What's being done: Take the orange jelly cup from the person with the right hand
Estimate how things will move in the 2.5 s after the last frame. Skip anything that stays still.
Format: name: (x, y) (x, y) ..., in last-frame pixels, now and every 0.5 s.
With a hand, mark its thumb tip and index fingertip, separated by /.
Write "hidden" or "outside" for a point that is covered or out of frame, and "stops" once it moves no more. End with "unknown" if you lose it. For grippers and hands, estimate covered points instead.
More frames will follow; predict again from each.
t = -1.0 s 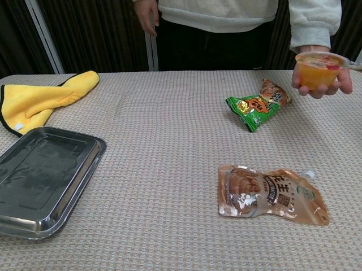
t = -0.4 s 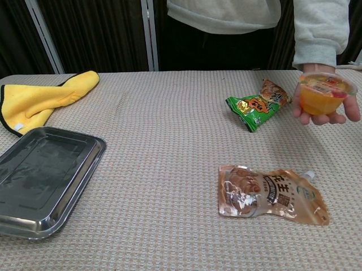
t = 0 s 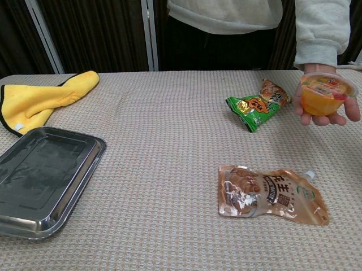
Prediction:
orange jelly cup: (326, 94) (324, 93) (320, 94) (316, 88) (356, 78) hidden
human hand on the right: (355, 119)/(342, 123) (353, 119)/(340, 124) (346, 122)/(334, 125) (337, 128)/(322, 132) (336, 126)/(318, 131) (335, 124)/(315, 130)
black robot hand: outside (343, 104)/(325, 56) (324, 108)/(312, 74) (317, 100)/(310, 67) outside outside

